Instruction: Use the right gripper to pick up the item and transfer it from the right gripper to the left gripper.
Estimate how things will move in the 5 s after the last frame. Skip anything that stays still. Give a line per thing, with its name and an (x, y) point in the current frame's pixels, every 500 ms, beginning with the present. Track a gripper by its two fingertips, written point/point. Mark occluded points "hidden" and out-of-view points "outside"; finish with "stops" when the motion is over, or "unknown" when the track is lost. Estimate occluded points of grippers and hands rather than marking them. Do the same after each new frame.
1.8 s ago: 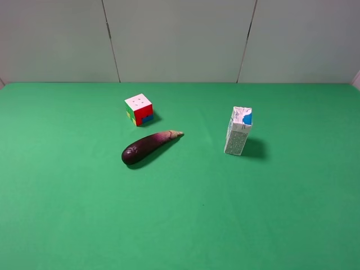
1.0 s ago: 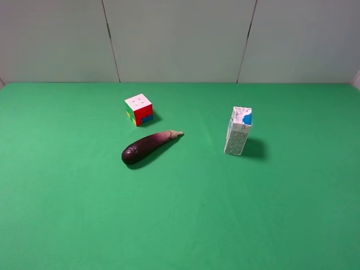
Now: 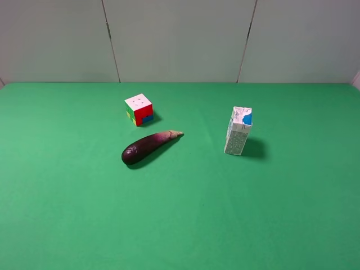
white and blue milk carton: (238, 130) (238, 130) (238, 130) (238, 130) (238, 130) (239, 131) (242, 131) (243, 132) (245, 124) (250, 100) (244, 80)
right gripper: outside outside outside (251, 76)/(298, 71) (232, 101)/(274, 96) (231, 120)/(268, 114) (232, 127)/(258, 121) (233, 129)/(252, 124) (236, 122)/(253, 117) (240, 96)/(259, 91) (233, 75)/(253, 70)

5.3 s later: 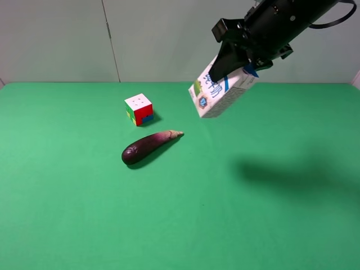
white and blue milk carton: (224, 85) (211, 84) (210, 83) (200, 78) (200, 81) (200, 83) (200, 83) (199, 82) (199, 82) (199, 85) (200, 89)
left gripper: outside outside outside (42, 169)/(7, 125) (95, 143)/(71, 107) (147, 126)/(129, 90) (178, 119)/(163, 88) (193, 114)/(180, 93) (197, 113)/(185, 96) (195, 113)/(184, 97) (193, 114)/(182, 97)
right gripper: (212, 79)/(231, 73) (201, 82)/(214, 71) (203, 85)/(209, 70) (194, 81)/(202, 64) (194, 85)/(202, 66) (195, 87)/(202, 67) (195, 87)/(202, 68) (194, 86)/(202, 67) (193, 86)/(201, 66) (187, 82)/(196, 58) (197, 77)/(208, 44)

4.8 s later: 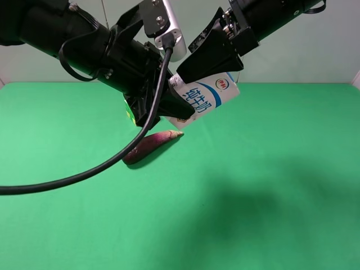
white and blue milk carton: (200, 89) (200, 89) (200, 89) (200, 89) (200, 89) (200, 89) (194, 89) (181, 89) (161, 89) (109, 88) (75, 93)
left gripper: (193, 114)/(182, 97) (193, 114)/(182, 97) (193, 114)/(182, 97) (193, 114)/(182, 97) (193, 114)/(182, 97) (193, 114)/(182, 97) (189, 112)/(177, 96) (179, 109)/(164, 94) (164, 105)/(146, 92) (119, 97)/(98, 88) (89, 98)/(66, 92)
right gripper: (181, 78)/(191, 49) (215, 75)/(226, 37) (266, 73)/(284, 40) (306, 159)/(335, 127) (318, 197)/(358, 161) outside outside outside outside outside outside

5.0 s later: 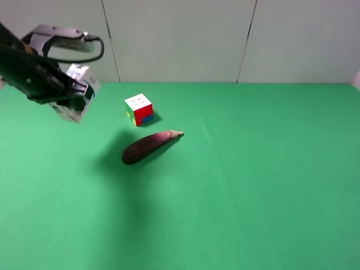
white and blue milk carton: (75, 93) (75, 124) (80, 138) (81, 143) (81, 146) stops
left gripper: (89, 98)/(66, 92) (88, 128)/(65, 124) (92, 141)/(71, 138) (96, 143)/(54, 137) (96, 138)/(39, 132) outside outside outside outside outside outside

